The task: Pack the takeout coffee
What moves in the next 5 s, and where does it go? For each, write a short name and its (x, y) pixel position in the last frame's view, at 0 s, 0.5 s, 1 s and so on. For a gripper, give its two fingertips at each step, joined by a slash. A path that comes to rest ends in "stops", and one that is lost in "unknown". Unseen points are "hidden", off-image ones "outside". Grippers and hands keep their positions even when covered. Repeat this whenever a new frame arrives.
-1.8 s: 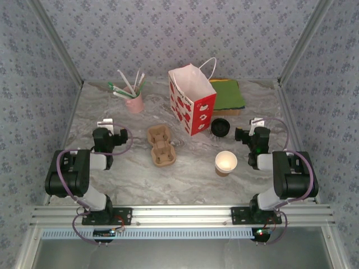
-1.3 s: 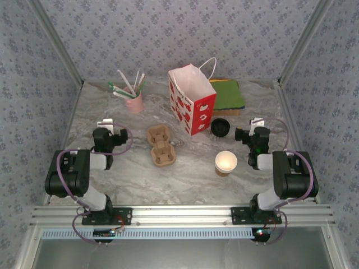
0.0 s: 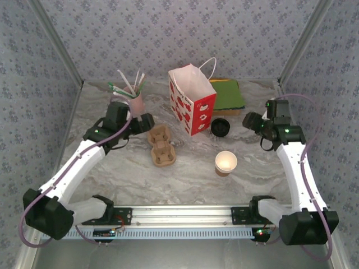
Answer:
robot's left gripper: (132, 127)/(150, 120) (155, 133)/(174, 133) (162, 135)/(181, 137) stops
robot's right gripper: (247, 121)/(261, 127) (232, 154)/(239, 155) (232, 162)/(238, 163) (234, 162)/(238, 163) (235, 163)/(237, 164) (236, 163)/(236, 163) (236, 161)/(236, 161) (235, 162)/(237, 162) (236, 164)/(238, 164) stops

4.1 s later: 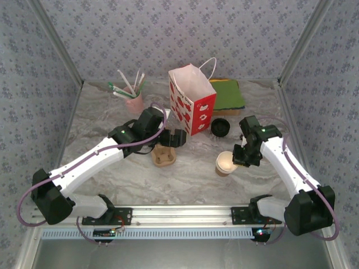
brown paper cup: (227, 163) (227, 163) (227, 163) (227, 161) (228, 153) (229, 144) (207, 144) (187, 155) (186, 159) stops
robot's left gripper: (165, 134)/(184, 136) (165, 134)/(184, 136) (165, 134)/(184, 137) (165, 134)/(184, 137) (176, 140)/(194, 144) (173, 137)/(192, 140) (148, 130)/(168, 129) (138, 132)/(159, 132) (138, 133)/(158, 133) (138, 134)/(159, 133) (141, 133)/(162, 133)
robot's right gripper: (237, 164)/(238, 164) (236, 164)/(239, 164) (238, 164)/(238, 164) (237, 161)/(237, 161) (237, 161)/(237, 161) (241, 147)/(241, 147) (217, 145)/(217, 145) (197, 154)/(197, 154) (195, 157)/(195, 157) (196, 159)/(197, 159) (195, 152)/(200, 152)

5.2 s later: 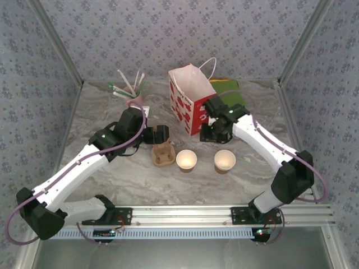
black cup lid: (220, 127) (220, 127) (220, 127) (220, 127) (221, 125) (223, 122) (225, 118) (225, 112) (212, 106) (191, 100) (182, 97)
robot's left gripper: (146, 131)/(166, 131) (162, 127)/(181, 130) (163, 126)/(183, 129) (161, 125)/(181, 127) (161, 125)/(181, 127) (160, 125)/(180, 127) (159, 124)/(179, 125) (162, 116)/(179, 112) (174, 104)/(182, 96) (176, 106)/(180, 96) (177, 100)/(176, 89)
robot's right gripper: (203, 140)/(208, 141) (229, 126)/(233, 127) (228, 123)/(233, 125) (227, 126)/(232, 128) (229, 127)/(230, 127) (230, 125)/(230, 125) (231, 122)/(231, 122) (234, 117)/(234, 117) (215, 110)/(215, 110) (195, 101)/(195, 101) (186, 100)/(186, 100)

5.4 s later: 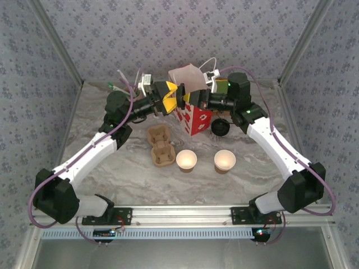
black cup lid: (181, 96) (180, 95) (179, 93) (179, 93) (178, 93) (178, 94) (178, 95) (177, 104) (177, 125) (182, 144) (185, 152)
robot's left gripper: (179, 99)/(176, 87) (179, 98)/(176, 86) (176, 99)/(174, 87) (176, 98)/(174, 86) (178, 99)/(175, 87) (178, 98)/(176, 88) (178, 98)/(176, 89) (174, 107)/(176, 99) (171, 124)/(180, 120) (175, 147)/(188, 150) (179, 149)/(192, 155)
robot's right gripper: (184, 99)/(184, 99) (183, 97)/(183, 97) (183, 96)/(183, 96) (181, 96)/(181, 96) (181, 96)/(181, 96) (181, 96)/(181, 96) (180, 96)/(181, 97) (184, 97)/(192, 101) (193, 107)/(205, 110) (202, 128)/(217, 128) (208, 141)/(225, 141)

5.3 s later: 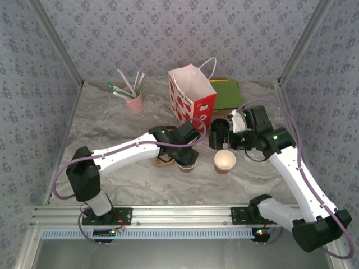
robot's left gripper: (179, 151)/(192, 158) (179, 151)/(192, 158) (181, 154)/(193, 161) (181, 153)/(193, 161) (181, 154)/(193, 161) (181, 154)/(193, 162) (180, 154)/(193, 162) (180, 154)/(193, 162) (180, 155)/(193, 163) (179, 153)/(195, 163) (171, 144)/(187, 148)
robot's right gripper: (209, 142)/(226, 142) (209, 143)/(227, 143) (209, 143)/(227, 143) (209, 143)/(227, 143) (209, 143)/(227, 143) (209, 143)/(227, 143) (209, 143)/(227, 143) (209, 143)/(227, 143) (209, 143)/(227, 144) (209, 143)/(226, 143) (203, 147)/(216, 146)

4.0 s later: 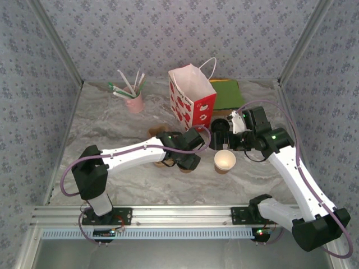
robot's left gripper: (180, 155)/(193, 163) (179, 153)/(195, 163) (171, 144)/(188, 148) (170, 153)/(181, 153) (173, 155)/(181, 154) (174, 156)/(182, 155) stops
robot's right gripper: (209, 143)/(227, 144) (209, 143)/(226, 143) (203, 146)/(216, 146) (193, 154)/(200, 153) (191, 159)/(198, 157) (191, 160)/(198, 159) (192, 161)/(197, 160) (192, 161)/(197, 160) (190, 162)/(198, 160) (189, 161)/(199, 158) (191, 164)/(198, 162)

